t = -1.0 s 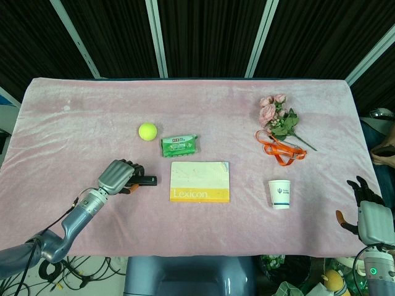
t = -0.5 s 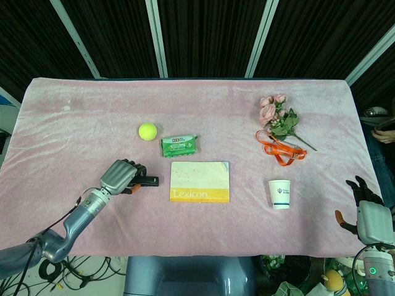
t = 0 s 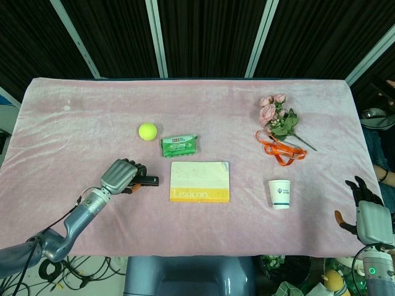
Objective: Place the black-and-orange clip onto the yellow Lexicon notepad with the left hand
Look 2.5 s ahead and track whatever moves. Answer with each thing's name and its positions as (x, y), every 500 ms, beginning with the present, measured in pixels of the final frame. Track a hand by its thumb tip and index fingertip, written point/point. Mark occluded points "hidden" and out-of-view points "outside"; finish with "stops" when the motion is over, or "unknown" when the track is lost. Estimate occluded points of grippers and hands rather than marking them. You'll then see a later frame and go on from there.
black stapler-like clip: (142, 181) (143, 180) (158, 170) (184, 169) (197, 176) (197, 177)
left robot hand: (140, 184)/(141, 176) (141, 183)/(142, 175) (157, 174)/(158, 165) (183, 173)/(186, 164) (196, 181)/(201, 170) (195, 184)/(202, 170)

